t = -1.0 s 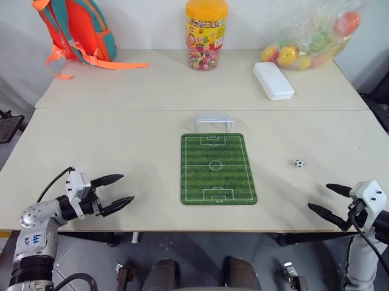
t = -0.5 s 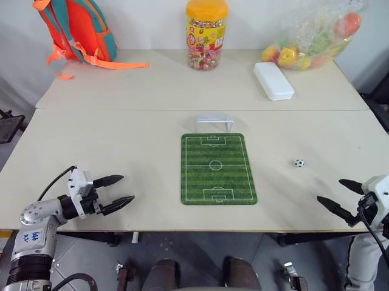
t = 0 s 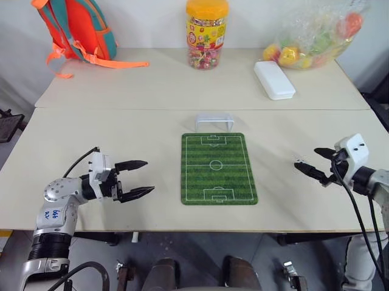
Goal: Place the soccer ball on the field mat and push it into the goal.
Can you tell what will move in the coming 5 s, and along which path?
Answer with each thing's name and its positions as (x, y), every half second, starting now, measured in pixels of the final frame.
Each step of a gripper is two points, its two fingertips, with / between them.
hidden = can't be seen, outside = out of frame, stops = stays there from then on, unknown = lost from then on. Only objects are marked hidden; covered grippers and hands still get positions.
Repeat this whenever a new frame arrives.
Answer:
small black-and-white soccer ball: (299, 163) (296, 161) (259, 166) (222, 179) (216, 189) (213, 191) (212, 193) (212, 193) (212, 188) (209, 167) (208, 136)
left gripper: (148, 163)/(154, 187) (149, 170)/(156, 195) (152, 174)/(157, 201) (154, 178)/(157, 207) (151, 184)/(155, 212) (152, 183)/(157, 210) (153, 181)/(158, 209) (155, 181)/(160, 209) (158, 182)/(161, 212) (157, 181)/(159, 211) (151, 170)/(156, 197)
right gripper: (314, 150)/(294, 164) (299, 153)/(283, 166) (257, 161)/(249, 172) (216, 175)/(215, 185) (210, 185)/(210, 194) (207, 187)/(207, 197) (207, 188)/(207, 201) (209, 194)/(209, 201) (211, 197)/(211, 199) (212, 167)/(213, 169) (230, 145)/(231, 147)

